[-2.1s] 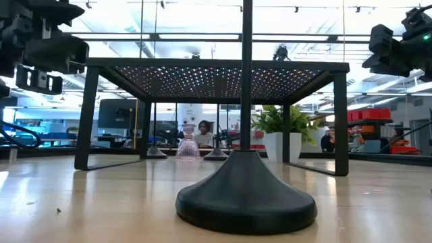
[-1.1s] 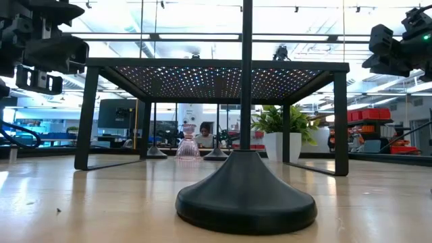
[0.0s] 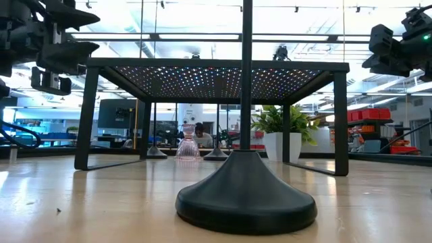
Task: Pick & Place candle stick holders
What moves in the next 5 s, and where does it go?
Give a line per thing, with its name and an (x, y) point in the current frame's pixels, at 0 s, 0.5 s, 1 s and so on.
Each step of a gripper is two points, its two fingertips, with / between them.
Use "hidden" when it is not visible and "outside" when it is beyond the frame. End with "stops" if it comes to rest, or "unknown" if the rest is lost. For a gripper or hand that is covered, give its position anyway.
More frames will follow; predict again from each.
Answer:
black metal candlestick holder: (155, 118) (155, 118) (155, 118) (155, 118) (155, 118) (155, 118) (155, 118) (155, 118) (153, 118) (148, 110) (148, 67)
robot's left gripper: (98, 45)/(100, 21) (110, 50)/(111, 28) (114, 53)/(114, 31) (124, 71)/(124, 57) (112, 93)/(120, 91) (132, 95)/(139, 92) (153, 103)/(159, 100) (158, 109)/(164, 108) (158, 110)/(161, 109) (158, 106)/(158, 106) (154, 68)/(154, 68)

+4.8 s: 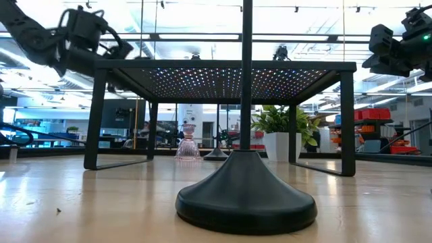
black metal candlestick holder: (146, 98) (153, 22) (168, 8) (209, 12) (219, 29) (226, 40) (229, 42) (231, 45) (230, 45) (229, 44) (220, 29)
robot's left gripper: (155, 86)/(155, 86) (160, 2)/(160, 2) outside outside outside (240, 25)/(240, 25) (242, 26)/(242, 26) (244, 32)/(244, 32) (236, 44)/(236, 41) (233, 26)/(233, 23) outside

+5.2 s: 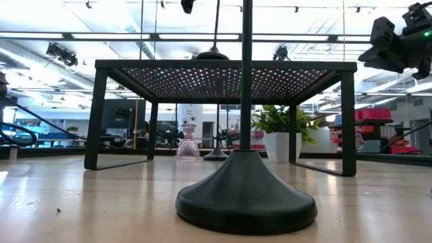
black metal candlestick holder: (215, 22) (234, 40) (233, 45) stops
black metal candlestick holder: (217, 119) (217, 119) (217, 119) (217, 119) (217, 119) (217, 119) (217, 119) (217, 119) (217, 119) (216, 119) (210, 107)
robot's left gripper: outside (232, 9)/(232, 6) (232, 13)/(232, 10) (227, 28)/(228, 24) (214, 42)/(215, 37) (195, 88)/(198, 87) (203, 88)/(207, 85) (213, 97)/(218, 95) (218, 93)/(223, 90) (219, 98)/(220, 97) (217, 92)/(217, 92)

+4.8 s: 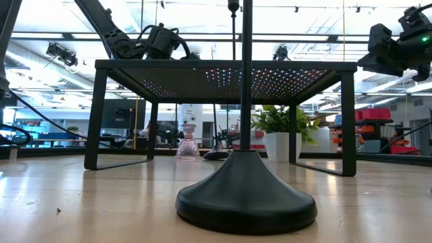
black metal candlestick holder: (215, 119) (200, 82) (185, 37) (180, 36) (184, 44) (184, 45) stops
robot's left gripper: (218, 98)/(218, 98) (206, 64)/(207, 64) (196, 4)/(196, 3) (193, 2)/(193, 1) (194, 19)/(194, 18) (192, 22)/(192, 20) (192, 26)/(191, 21) (182, 29)/(179, 19) (151, 23)/(145, 7) (151, 27)/(147, 13) (151, 27)/(147, 13)
robot's right gripper: (356, 64)/(363, 68) (359, 68)/(366, 72) (359, 67)/(366, 72) (359, 67)/(366, 72) (359, 68)/(366, 72) (358, 69)/(366, 73) (358, 69)/(366, 73) (358, 69)/(365, 73) (343, 35)/(340, 45) outside/(333, 11) outside

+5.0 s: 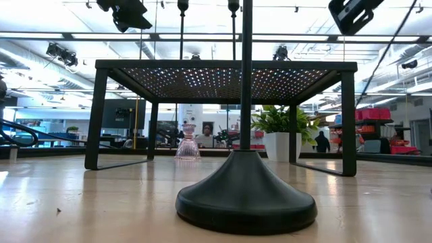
black metal candlestick holder: (246, 117) (246, 117) (246, 117) (246, 117) (255, 118) (295, 106) (303, 29) (297, 22) (283, 36) (283, 42) (283, 45)
robot's right gripper: outside outside outside outside outside outside outside outside (268, 2)/(268, 2) (279, 17)/(279, 17) (277, 25)/(277, 25)

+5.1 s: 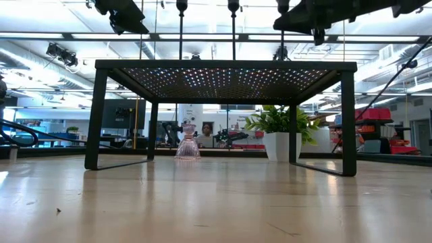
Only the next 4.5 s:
robot's left gripper: (148, 33)/(144, 20) (148, 33)/(144, 20) (148, 33)/(144, 21) (148, 37)/(146, 27) (149, 59)/(153, 56) (162, 95)/(166, 96) (181, 114)/(183, 114) (187, 121)/(188, 122) (187, 134)/(188, 133) (192, 133)/(194, 131)
robot's right gripper: (276, 25)/(276, 25) (269, 30)/(269, 31) (269, 31)/(271, 39) (268, 28)/(272, 42) (276, 19)/(279, 34) (294, 29)/(295, 44) (302, 51)/(303, 63) (306, 62)/(307, 70) stops

